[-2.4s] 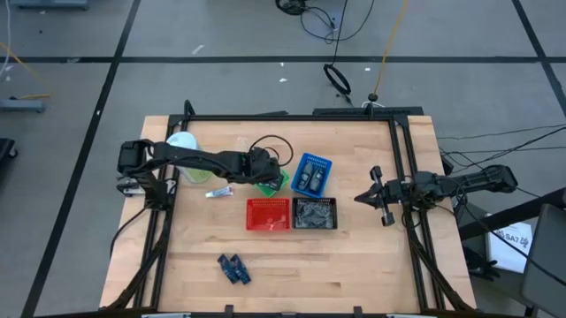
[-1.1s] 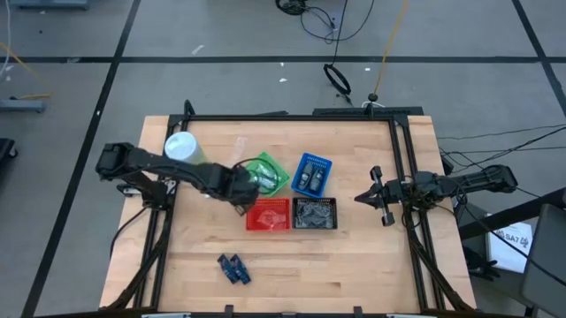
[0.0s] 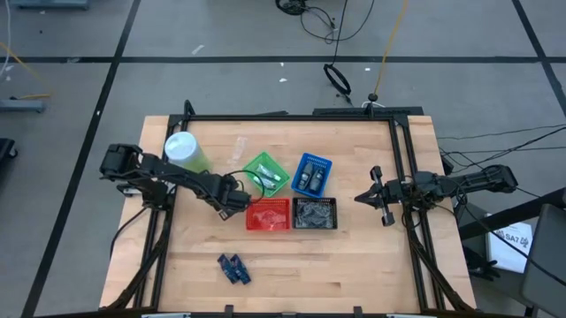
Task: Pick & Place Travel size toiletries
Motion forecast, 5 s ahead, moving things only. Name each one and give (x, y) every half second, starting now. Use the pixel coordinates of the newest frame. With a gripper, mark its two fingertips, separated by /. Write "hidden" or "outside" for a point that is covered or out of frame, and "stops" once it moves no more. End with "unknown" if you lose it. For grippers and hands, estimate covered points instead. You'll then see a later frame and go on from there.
robot's left gripper: (211, 191)/(217, 199) (217, 192)/(221, 200) (226, 205)/(229, 213) (230, 207)/(234, 214) (231, 206)/(234, 213) (229, 210)/(230, 211) (228, 201)/(229, 201) (255, 185)/(255, 186) (266, 165)/(266, 166) (269, 166)/(269, 166) (269, 174)/(269, 175)

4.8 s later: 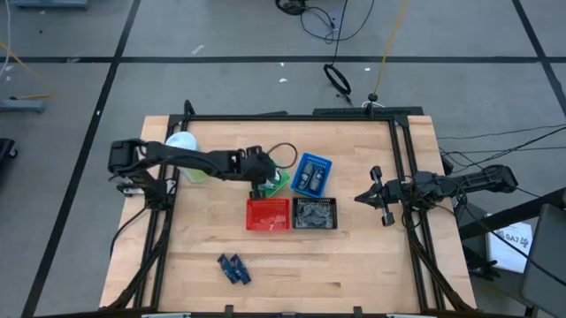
robot's left gripper: (269, 173)/(269, 175) (269, 173)/(269, 174) (267, 166)/(268, 171) (266, 163)/(268, 169) (265, 185)/(266, 191) (262, 206)/(262, 212) (263, 234)/(260, 239) (252, 265)/(253, 271) (250, 288)/(253, 293) (238, 284)/(241, 288) (226, 288)/(226, 288)

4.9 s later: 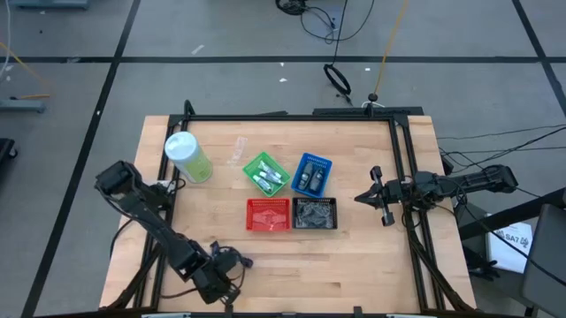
dark blue toiletry packet: hidden (225, 267) (225, 267) hidden hidden hidden hidden hidden hidden hidden (285, 233)
robot's left gripper: (231, 292)/(231, 292) (216, 270)/(216, 270) (214, 263)/(214, 263) (208, 255)/(217, 257) (211, 255)/(222, 254) (211, 256)/(219, 256) (215, 247)/(219, 248) (231, 227)/(232, 228) (250, 209)/(251, 210) (274, 220)/(274, 221) (283, 241)/(283, 241)

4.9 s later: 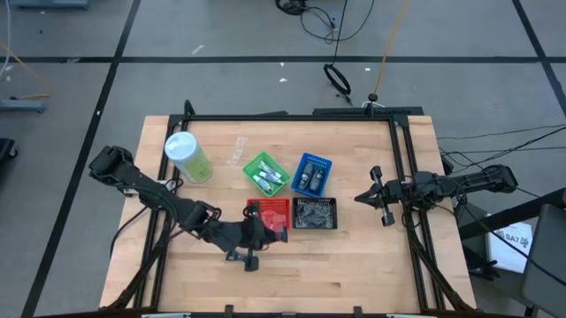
dark blue toiletry packet: (284, 234) (287, 231) (291, 227) (268, 213) (251, 196) (265, 202) (275, 207) (277, 213) hidden (269, 216) (269, 216)
robot's left gripper: (282, 235)/(282, 237) (288, 240)/(287, 240) (290, 230)/(290, 231) (262, 209)/(262, 209) (252, 203)/(252, 204) (264, 208)/(264, 208) (270, 209)/(271, 211) (270, 214)/(271, 218) (270, 208)/(272, 218) (252, 244)/(253, 254) (239, 255)/(240, 265)

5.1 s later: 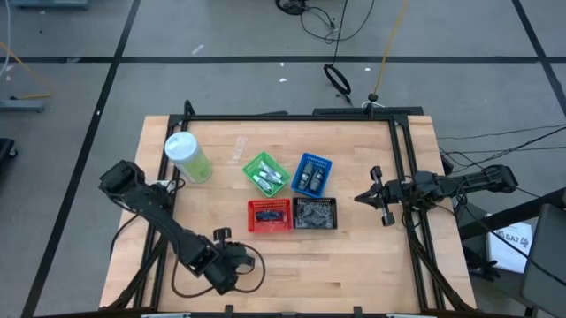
dark blue toiletry packet: (241, 257) hidden hidden hidden hidden hidden hidden (278, 218) stops
robot's left gripper: (239, 254)/(240, 265) (244, 252)/(244, 262) (243, 253)/(244, 262) (263, 234)/(263, 236) (274, 213)/(274, 218) (274, 210)/(274, 222) (227, 192)/(228, 205) (216, 188)/(215, 201) (211, 192)/(208, 205) (219, 196)/(216, 208) (220, 192)/(218, 206)

